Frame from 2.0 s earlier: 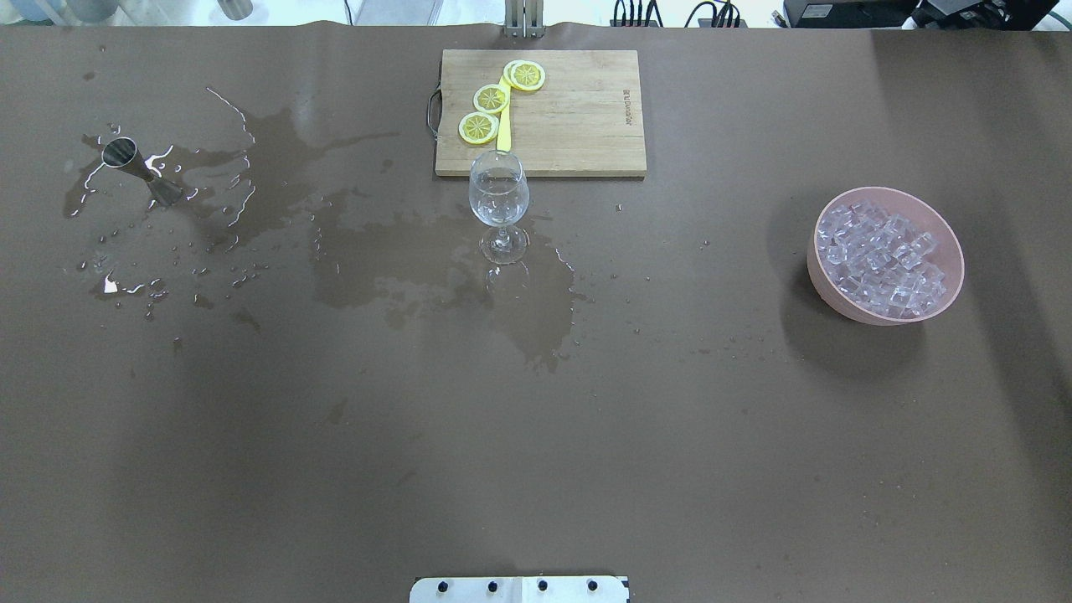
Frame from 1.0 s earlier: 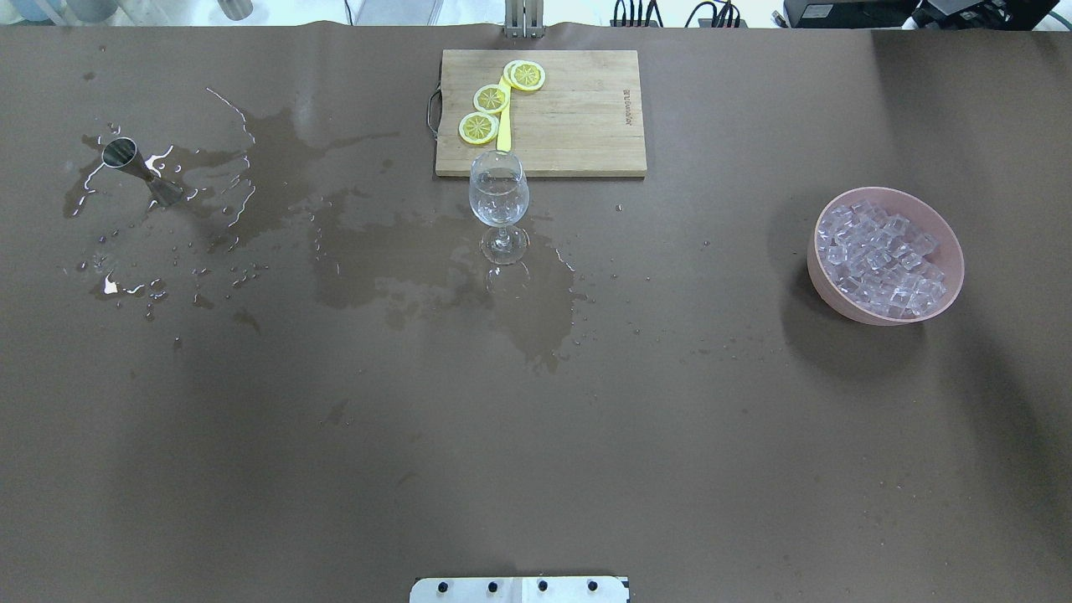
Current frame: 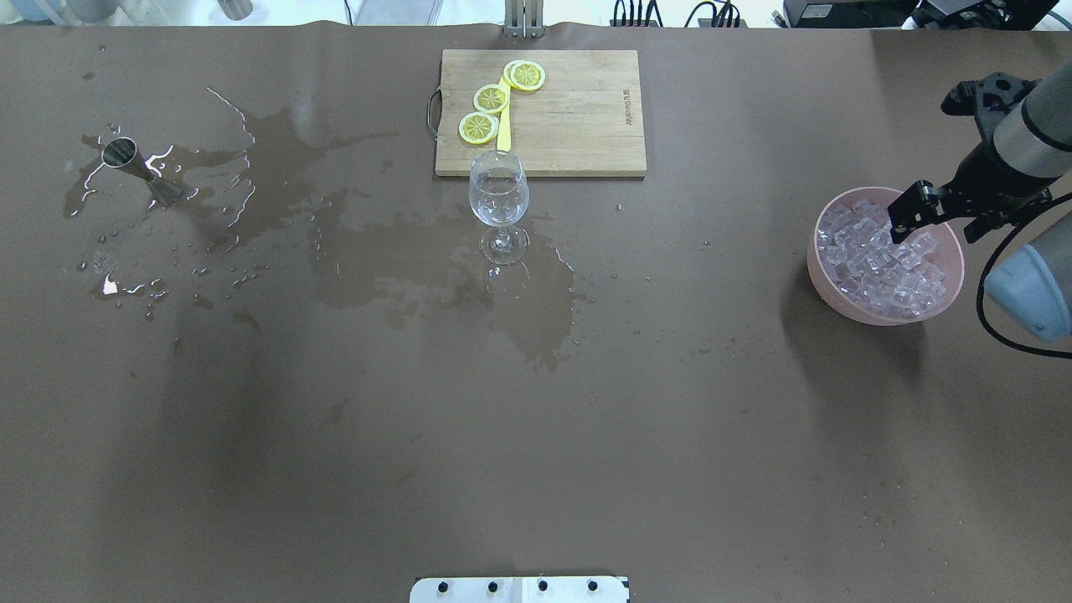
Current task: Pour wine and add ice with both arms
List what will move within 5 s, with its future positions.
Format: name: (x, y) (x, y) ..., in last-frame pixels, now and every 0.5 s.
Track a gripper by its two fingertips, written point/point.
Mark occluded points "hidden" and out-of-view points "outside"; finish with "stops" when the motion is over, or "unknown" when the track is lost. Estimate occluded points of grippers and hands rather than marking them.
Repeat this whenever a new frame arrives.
robot's left gripper: outside outside/(49, 182) (44, 197)/(97, 203) (69, 195)/(124, 202) (85, 187)/(140, 195) (99, 189)/(154, 198) (101, 185)/(155, 193) (109, 183)/(163, 193) (132, 192)/(184, 202) (140, 188)/(190, 198) (135, 180)/(186, 190)
robot's right gripper: (899, 235)/(969, 234) (892, 261)/(959, 258) (876, 269)/(938, 265) (870, 267)/(927, 263) (862, 255)/(905, 252) (868, 245)/(902, 243) (864, 246)/(904, 245) (858, 255)/(895, 254) (871, 260)/(889, 260) stops

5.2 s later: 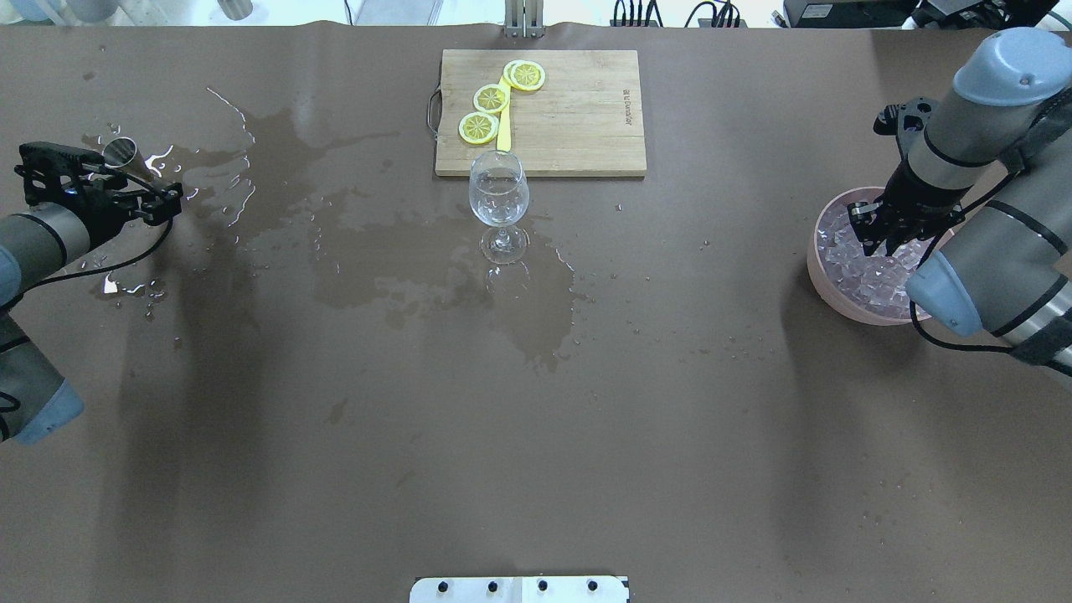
steel jigger: (144, 173) (144, 173) (144, 173) (144, 173) (145, 173) (146, 172) (148, 170) (149, 168) (153, 164) (172, 144) (212, 109)
clear ice cube: (878, 251) (885, 243) (892, 233) (893, 217) (897, 204) (904, 198) (912, 197) (914, 193) (915, 189) (910, 187) (905, 185)
robot's left gripper: (132, 178)/(184, 188) (131, 173)/(181, 182) (134, 167)/(175, 174) (137, 163)/(172, 169) (142, 164)/(173, 169) (147, 164)/(173, 168) (153, 164)/(169, 167) (156, 163)/(170, 165) (158, 160)/(172, 162) (184, 138)/(197, 140) (224, 97)/(238, 99)
robot's right gripper: (871, 249)/(887, 248) (878, 238)/(893, 238) (885, 232)/(901, 232) (885, 213)/(902, 213) (884, 199)/(901, 198) (898, 192)/(914, 192) (906, 190)/(922, 189) (909, 185)/(926, 184) (908, 182)/(925, 182) (902, 180)/(919, 179) (899, 178)/(915, 177)

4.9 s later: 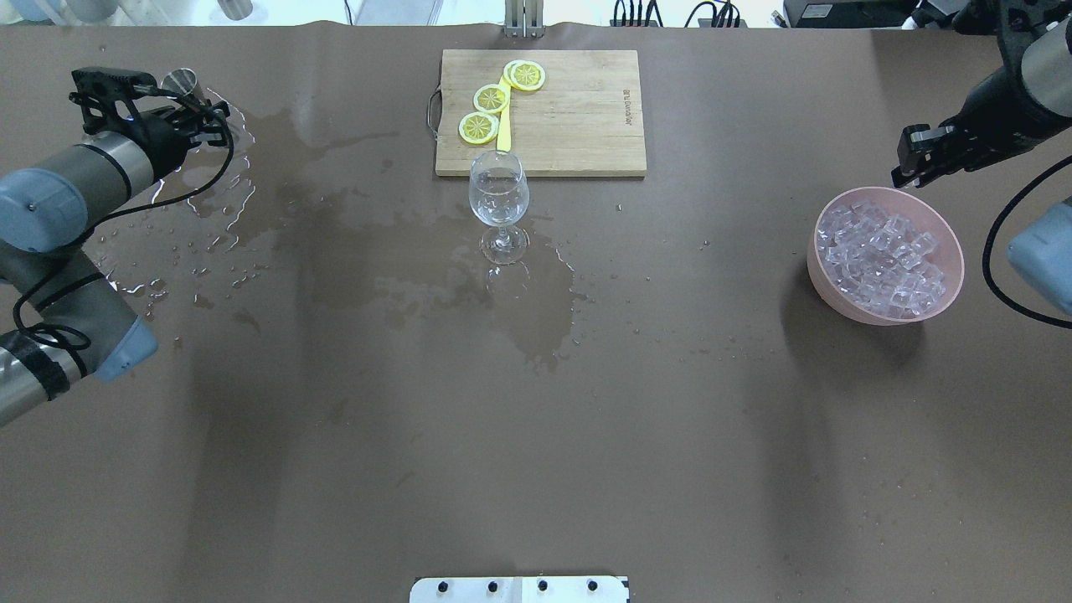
steel jigger: (203, 114) (253, 94) (319, 106) (368, 116) (393, 121) (417, 126) (430, 129) (434, 129) (439, 131) (443, 138) (445, 140)
clear ice cube: (906, 186) (901, 182) (900, 181) (899, 181) (899, 180) (898, 179) (898, 179) (898, 179) (896, 177) (892, 173) (889, 171)
robot's left gripper: (216, 104)/(229, 106) (267, 89)/(281, 90) (344, 107)/(357, 110) (377, 118)/(392, 120) (396, 117)/(411, 124) (425, 117)/(439, 126) (423, 115)/(437, 127) (422, 109)/(434, 122) (430, 110)/(441, 124) (438, 125)/(447, 140) (440, 124)/(448, 140)
robot's right gripper: (899, 178)/(916, 178) (893, 174)/(909, 173) (891, 173)/(908, 172) (891, 173)/(908, 172) (890, 173)/(907, 173) (890, 172)/(907, 171) (889, 171)/(906, 170) (889, 171)/(906, 170) (887, 169)/(904, 168) stops

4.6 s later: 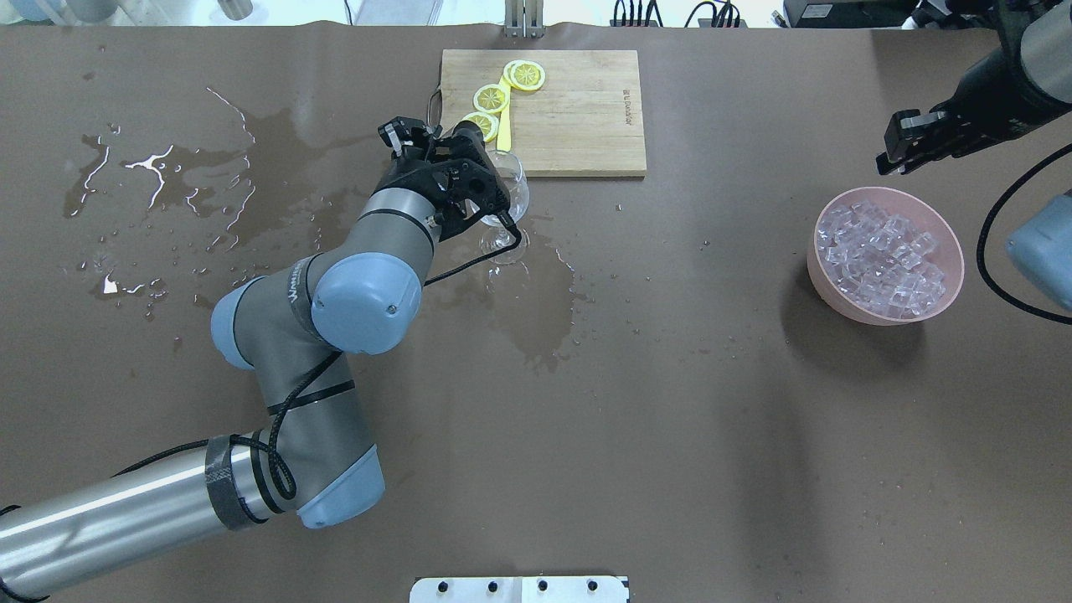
steel jigger: (444, 141) (445, 140) (444, 137) (442, 134) (440, 130) (435, 127) (431, 122) (431, 116) (434, 116) (438, 117) (446, 117)
clear ice cube: (891, 173) (889, 170) (884, 165) (878, 157) (871, 148) (861, 138) (854, 130) (845, 123) (826, 113) (804, 103) (758, 87)
robot's left gripper: (438, 127)/(447, 142) (440, 124)/(448, 139) (440, 123)/(447, 139) (442, 113)/(447, 129) (438, 108)/(442, 125) (433, 105)/(436, 122) (430, 98)/(432, 115) (429, 93)/(430, 110) (428, 91)/(428, 107) (433, 94)/(432, 111) (445, 91)/(442, 108)
robot's right gripper: (884, 165)/(900, 164) (881, 162)/(898, 161) (879, 160)/(896, 159) (874, 154)/(891, 153) (866, 145)/(883, 143) (852, 130)/(869, 129) (844, 120)/(861, 119) (836, 116)/(853, 115) (816, 104)/(833, 103) (795, 97)/(812, 96) (749, 83)/(766, 82)

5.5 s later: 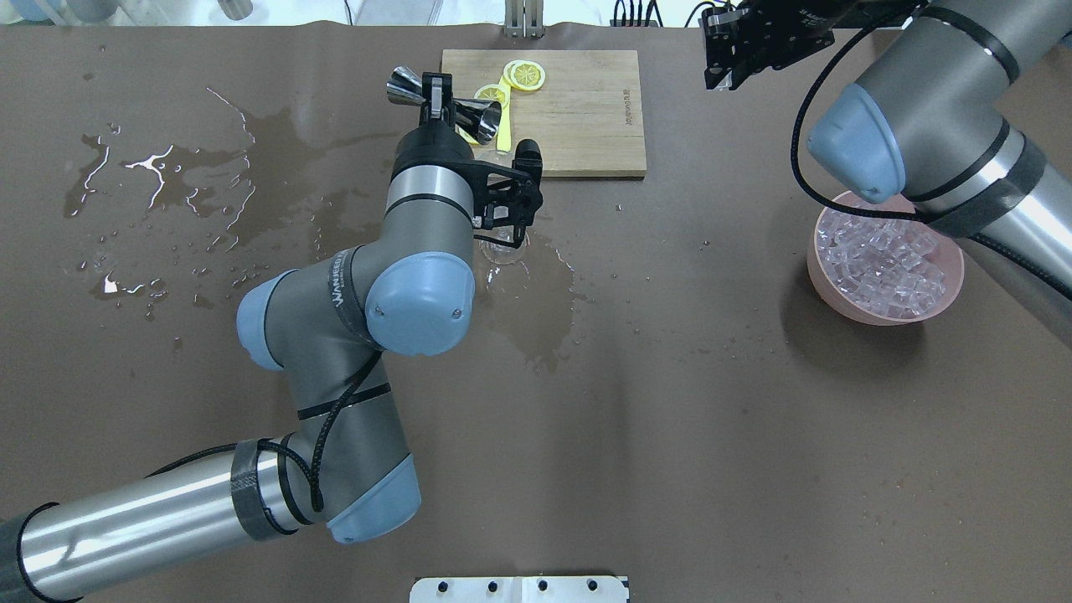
steel jigger: (442, 104) (384, 101) (323, 100) (256, 106) (206, 116) (171, 129) (136, 143) (121, 151) (117, 157) (114, 163) (117, 168)
clear ice cube: (722, 84) (666, 99) (609, 117) (551, 143) (519, 157) (508, 161) (498, 166) (495, 174) (497, 185) (499, 194) (499, 194)
robot's left gripper: (441, 75)/(441, 93) (395, 67)/(398, 85) (319, 71)/(327, 88) (248, 79)/(259, 95) (190, 101)/(205, 114) (158, 124)/(174, 131) (139, 134)/(154, 138) (133, 148)/(146, 151) (125, 154)/(139, 156) (123, 159)/(137, 161) (124, 165)/(138, 167)
robot's right gripper: (710, 80)/(727, 81) (664, 88)/(682, 88) (588, 117)/(606, 117) (524, 151)/(542, 152) (508, 151)/(526, 151) (510, 149)/(527, 149) (501, 163)/(518, 163) (493, 168)/(511, 168) (474, 165)/(523, 163) (487, 125)/(562, 123) (646, 82)/(718, 68)

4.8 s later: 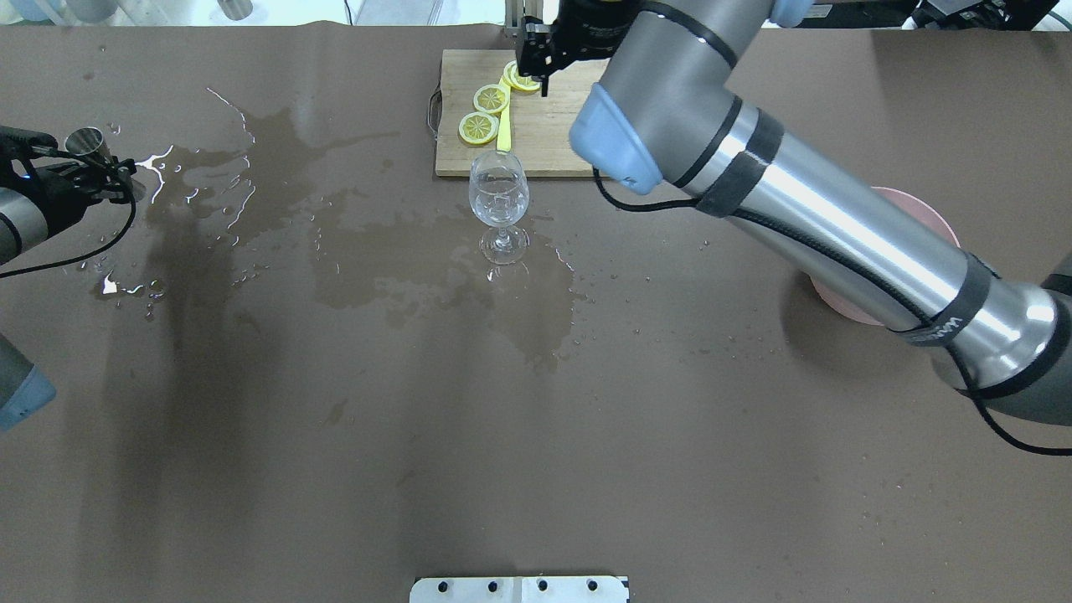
robot's left gripper: (122, 162)/(136, 164) (129, 167)/(142, 169) (131, 166)/(145, 168) (128, 165)/(147, 169) (126, 165)/(149, 169) (122, 164)/(152, 170) (101, 176)/(156, 187) (55, 179)/(111, 187) outside/(30, 139) outside outside
robot's right gripper: (547, 92)/(621, 86) (770, 81)/(840, 63) (974, 103)/(1042, 89) outside outside outside outside outside outside outside outside

